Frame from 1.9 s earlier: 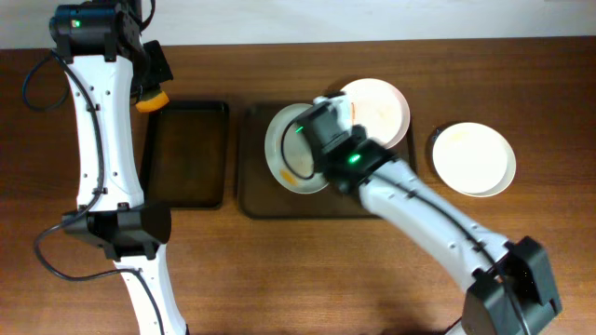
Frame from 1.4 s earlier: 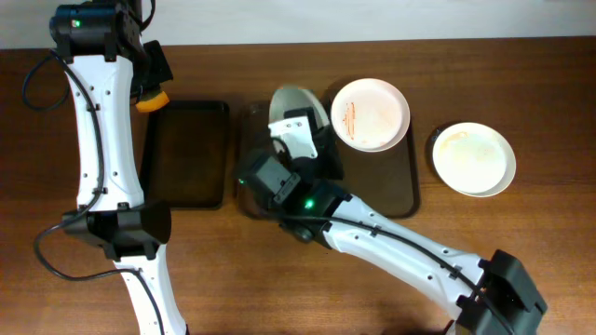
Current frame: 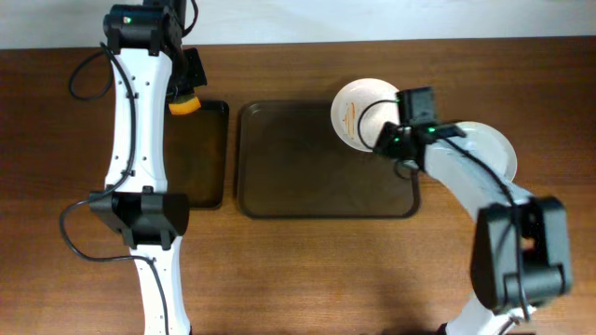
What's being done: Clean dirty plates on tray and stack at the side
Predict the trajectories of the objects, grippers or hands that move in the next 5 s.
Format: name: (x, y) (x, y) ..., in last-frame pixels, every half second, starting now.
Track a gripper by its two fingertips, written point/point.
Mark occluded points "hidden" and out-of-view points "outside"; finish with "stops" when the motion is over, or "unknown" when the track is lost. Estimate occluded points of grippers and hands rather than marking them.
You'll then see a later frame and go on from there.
yellow and green sponge: (184, 102) (185, 101) (199, 102) (223, 122) (245, 125) (276, 141) (286, 145) (289, 145) (292, 149) (293, 158) (294, 167)
pinkish white plate: (370, 114) (347, 154) (321, 170) (310, 160) (313, 153) (308, 149) (305, 150) (304, 150) (302, 152) (301, 155) (300, 158)
robot's left gripper: (183, 92)/(183, 92) (185, 91)/(185, 91) (199, 90)/(199, 90) (223, 112)/(223, 112) (244, 116)/(244, 116) (292, 131)/(292, 131) (308, 162)/(308, 162) (293, 158)/(293, 158) (283, 153)/(283, 153) (291, 135)/(291, 135) (296, 167)/(296, 167)
robot's right gripper: (381, 142)/(399, 150) (361, 188)/(372, 191) (345, 171)/(365, 164) (349, 165)/(357, 168) (349, 165)/(350, 165) (342, 163)/(342, 163) stops

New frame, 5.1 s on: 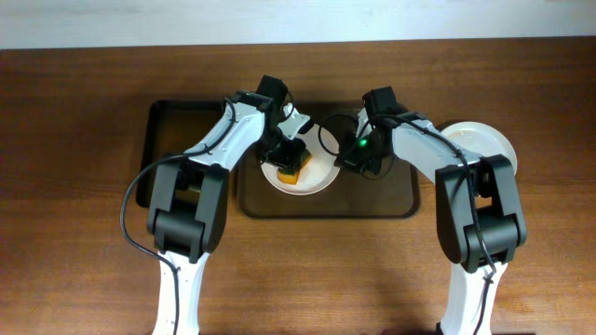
yellow and green sponge: (294, 168) (235, 141) (188, 119) (193, 119) (199, 122) (205, 138) (200, 146) stops
pinkish white plate: (300, 158) (335, 133) (363, 113) (424, 136) (473, 155) stops
robot's left gripper: (300, 168)/(300, 168) (216, 103)/(216, 103) (191, 111)/(191, 111) (196, 112)/(196, 112) (197, 112)/(197, 112) (204, 139)/(204, 139) (155, 112)/(203, 103) (155, 112)/(204, 103) (155, 113)/(204, 103) (155, 113)/(204, 103) (133, 94)/(191, 88)
robot's right gripper: (337, 164)/(338, 165) (359, 162)/(360, 162) (391, 129)/(391, 129) (523, 153)/(523, 153) (464, 133)/(483, 147) (381, 142)/(411, 150) (390, 136)/(430, 139) (414, 154)/(468, 139) (402, 211)/(452, 195) (398, 216)/(445, 201) (398, 216)/(445, 201)

